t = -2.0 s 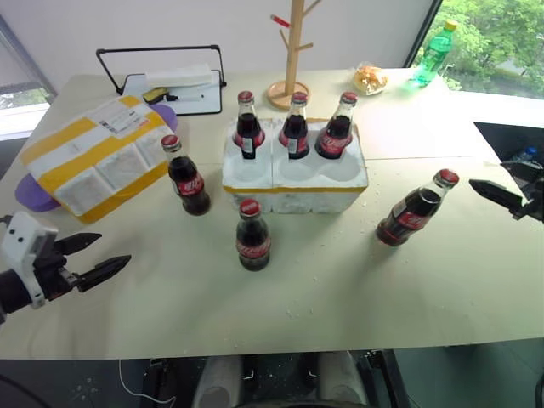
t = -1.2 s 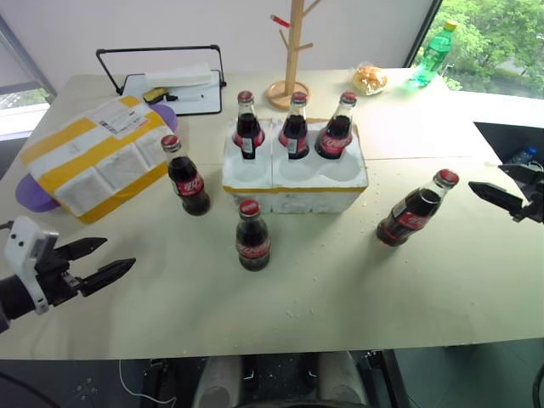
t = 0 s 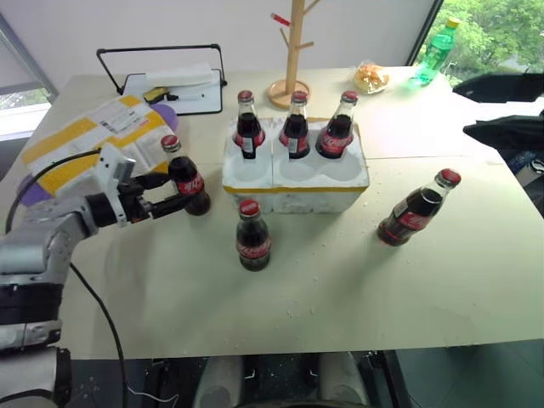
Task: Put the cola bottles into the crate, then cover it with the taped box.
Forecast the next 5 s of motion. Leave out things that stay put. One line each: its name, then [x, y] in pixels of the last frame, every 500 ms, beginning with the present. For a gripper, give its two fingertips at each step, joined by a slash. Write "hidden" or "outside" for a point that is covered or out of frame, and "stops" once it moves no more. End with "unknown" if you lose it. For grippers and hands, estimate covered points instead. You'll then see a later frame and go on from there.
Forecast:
glass cola bottle: [188, 179] [188, 179] [186, 177] [189, 107] [247, 125] [254, 140] [253, 158] stops
left gripper: [173, 176]/[195, 196] [182, 173]/[205, 196] [184, 173]/[204, 190] [192, 107]/[212, 131] [246, 125]/[260, 147] [254, 143]/[267, 164] [251, 133]/[263, 161] [189, 146]/[188, 185] [196, 163]/[196, 202] [194, 173]/[190, 214] [194, 175]/[191, 217]
right gripper: [452, 89]/[463, 129] [431, 105]/[439, 149] [422, 109]/[430, 153] [418, 124]/[425, 166] [424, 136]/[424, 178] [421, 140]/[418, 179] [415, 129]/[410, 166] [374, 133]/[374, 178] [299, 200]/[294, 240] [277, 220]/[274, 260] [254, 218]/[249, 256]

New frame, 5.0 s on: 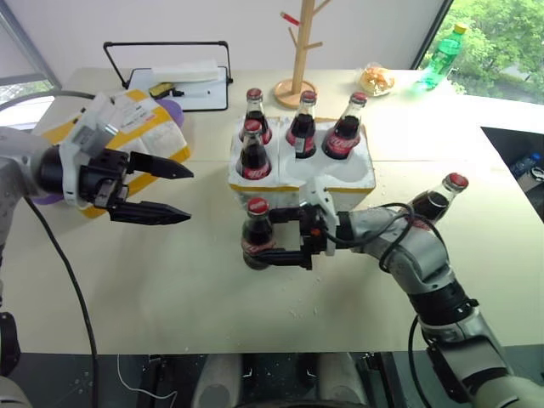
glass cola bottle: [255, 237] [264, 240] [331, 107] [319, 129] [303, 152] [303, 158] stops
glass cola bottle: [417, 212] [417, 212] [417, 212] [417, 212] [417, 212] [417, 212] [417, 212] [417, 212] [417, 212] [426, 207] [423, 121]
left gripper: [194, 175]/[191, 217] [192, 172]/[191, 212] [203, 164]/[202, 204] [206, 163]/[205, 204] [209, 163]/[209, 203] [221, 162]/[219, 202] [237, 161]/[231, 201] [244, 162]/[236, 203] [242, 162]/[234, 204] [240, 162]/[234, 205] [237, 160]/[233, 203]
right gripper: [254, 218]/[249, 256] [257, 219]/[247, 244] [326, 85]/[310, 108] [318, 107]/[300, 129] [305, 131]/[284, 155] [372, 150]/[344, 175] [472, 185]/[440, 208] [455, 215]/[421, 228] [430, 211]/[403, 220] [429, 198]/[404, 205] [422, 112]/[395, 126]

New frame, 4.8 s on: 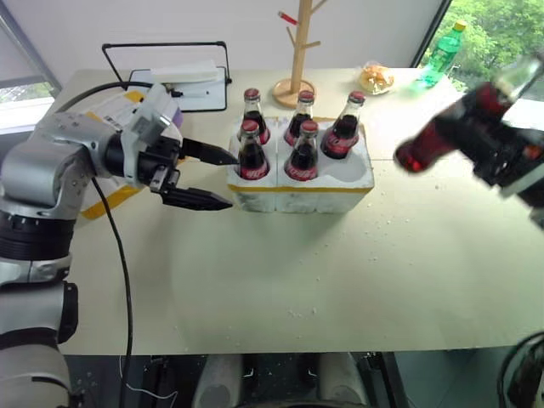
glass cola bottle: [466, 117] [360, 127] [364, 131] [354, 154] [352, 159] stops
white foam box with yellow tape: [102, 156] [102, 156] [102, 156] [102, 156] [102, 156] [102, 156] [102, 156] [96, 143] [114, 75] [245, 59] [312, 69]
left gripper: [239, 162]/[233, 205] [235, 156]/[232, 200] [227, 152]/[226, 196] [223, 154]/[225, 195] [134, 172]/[156, 195] [58, 186]/[83, 204] [33, 185]/[50, 206] [35, 175]/[46, 191] [38, 105]/[48, 120] [152, 63]/[158, 79] [217, 59]/[221, 75]
right gripper: [462, 108]/[434, 120] [362, 117]/[337, 136] [366, 121]/[343, 135] [352, 143]/[327, 163] [398, 77]/[378, 104] [398, 67]/[386, 96] [379, 90]/[369, 120] [389, 97]/[377, 126] [417, 115]/[400, 145] [441, 122]/[418, 151] [455, 119]/[429, 149]

